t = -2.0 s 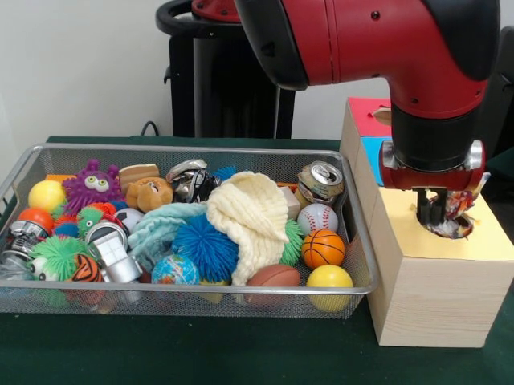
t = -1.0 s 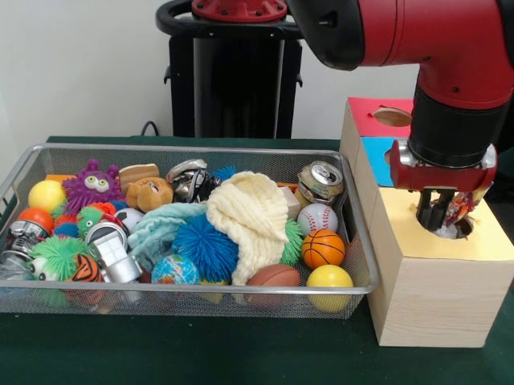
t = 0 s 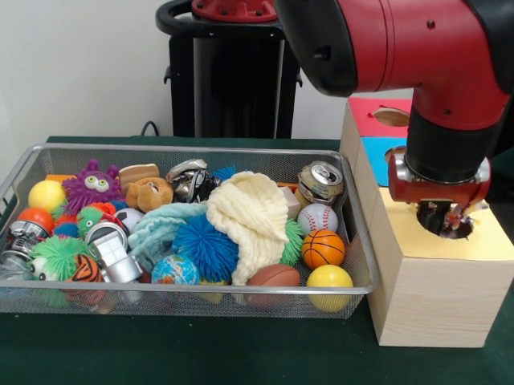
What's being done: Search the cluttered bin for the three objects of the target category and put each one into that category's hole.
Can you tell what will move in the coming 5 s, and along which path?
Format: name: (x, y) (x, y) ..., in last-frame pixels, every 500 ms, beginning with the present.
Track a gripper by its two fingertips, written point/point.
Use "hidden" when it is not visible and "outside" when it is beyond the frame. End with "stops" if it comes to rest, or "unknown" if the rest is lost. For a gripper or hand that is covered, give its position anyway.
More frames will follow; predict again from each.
crumpled colorful wrapper: (458, 221) (461, 226) (461, 227) (461, 227) (455, 227) (454, 227) (453, 227) (450, 228) (447, 228) stops
gripper: (418, 237)/(418, 237) (429, 247)/(429, 247) (431, 248)/(431, 248) (435, 239)/(435, 239) (453, 214)/(453, 214) (480, 201)/(480, 201) (485, 209)/(485, 209) (470, 232)/(470, 232) (466, 240)/(466, 240) (459, 235)/(459, 235) (456, 233)/(456, 233)

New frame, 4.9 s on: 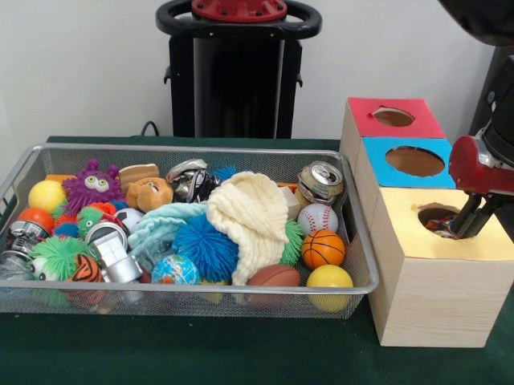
gripper: (456, 233)/(456, 233) (456, 234)/(456, 234) (455, 234)/(455, 234) (433, 230)/(433, 230) (418, 235)/(418, 235) (418, 236)/(418, 236) (419, 244)/(419, 244) (431, 257)/(431, 257) (440, 257)/(440, 257) stops

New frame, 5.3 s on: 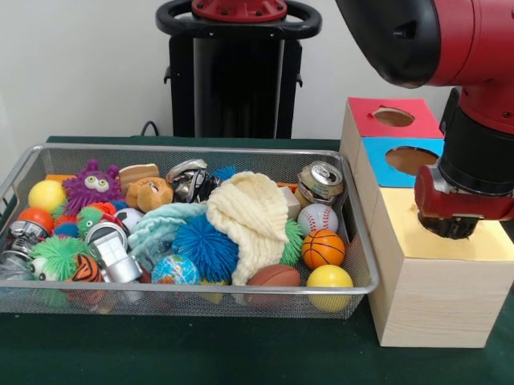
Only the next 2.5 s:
gripper: (436, 257)/(436, 257) (433, 254)/(433, 254) (430, 211)/(430, 211) (431, 177)/(431, 177) (373, 180)/(373, 180) (291, 196)/(291, 196)

